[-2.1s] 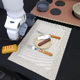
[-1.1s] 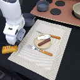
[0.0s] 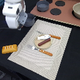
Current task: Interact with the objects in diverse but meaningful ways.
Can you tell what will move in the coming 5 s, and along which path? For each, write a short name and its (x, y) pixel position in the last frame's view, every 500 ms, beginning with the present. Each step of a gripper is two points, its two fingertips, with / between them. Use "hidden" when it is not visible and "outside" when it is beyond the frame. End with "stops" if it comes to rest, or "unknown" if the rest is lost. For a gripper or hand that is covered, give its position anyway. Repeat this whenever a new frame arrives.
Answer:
red tomato: (20, 25) (22, 21) (24, 16) (27, 15) (29, 18) (28, 19) (31, 20) (30, 20) (29, 20) stops
gripper: (20, 27)/(22, 23) (22, 20)/(23, 16) (27, 17)/(27, 13) (30, 14)/(29, 11) (31, 15)/(30, 9) (34, 7)/(33, 2) (40, 7)/(39, 1) (44, 14)/(44, 7) (44, 21)/(44, 14) (42, 28)/(42, 20) (40, 34)/(41, 25)

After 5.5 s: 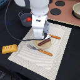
gripper: (40, 36)/(42, 28) (42, 38)/(44, 30) (41, 40)/(44, 31) (41, 40)/(43, 32) (41, 40)/(43, 32) (41, 40)/(43, 32) (41, 40)/(43, 32) (40, 39)/(42, 31) (39, 40)/(41, 32) (41, 40)/(43, 31) (43, 39)/(45, 30)

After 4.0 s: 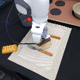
gripper: (39, 40)/(41, 32) (41, 40)/(43, 31) (43, 39)/(45, 30) (43, 40)/(46, 32) (45, 42)/(47, 33) (46, 42)/(48, 33) (46, 45)/(42, 36) (45, 46)/(39, 38) (46, 44)/(40, 37) (44, 46)/(39, 38) (43, 47)/(38, 39)

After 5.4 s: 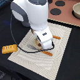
brown sausage: (44, 42) (44, 42) (44, 42) (45, 41) (51, 38) (53, 25) (48, 19) (42, 13) (38, 12) (35, 11) (31, 10)
gripper: (43, 47)/(38, 38) (42, 47)/(38, 40) (40, 44)/(39, 42) (41, 43)/(41, 41) (47, 39)/(46, 38) (51, 26)/(49, 25) (46, 19)/(44, 17) (39, 13)/(38, 12) (35, 7)/(34, 6) (32, 7)/(31, 7) (30, 11)/(29, 11)

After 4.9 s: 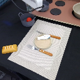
red tomato: (29, 20) (29, 20) (29, 20) (29, 20) (27, 20) (25, 20) stops
brown sausage: (32, 10) (30, 12) (30, 12) (28, 14) (28, 18) (28, 21) stops
gripper: (30, 11)/(29, 10) (29, 12)/(28, 12) (29, 13)/(27, 12) (27, 14)/(26, 14) (26, 16)/(24, 14) (27, 16)/(22, 12) (28, 10)/(21, 6) (26, 12)/(22, 6) (25, 16)/(27, 9) (24, 18)/(29, 12) (23, 20)/(29, 14)

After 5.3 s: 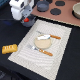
red tomato: (26, 20) (26, 20) (26, 20) hidden hidden hidden (28, 21) (30, 20) (32, 14) (36, 9) (41, 10)
brown sausage: (29, 21) (29, 21) (29, 21) hidden hidden hidden (30, 22) (31, 22) hidden hidden hidden
gray two-handled pot: (27, 20) (27, 20) (27, 20) (27, 20) (27, 20) (28, 20) (29, 21) (31, 20) (34, 15) (38, 10) (43, 10)
gripper: (23, 21)/(29, 15) (23, 22)/(29, 16) (24, 24)/(29, 18) (23, 26)/(29, 20) (23, 27)/(28, 21) (24, 26)/(27, 23) (25, 25)/(26, 25) (26, 24)/(26, 24) (28, 17)/(28, 17) (34, 13)/(34, 13) (39, 13)/(39, 13)

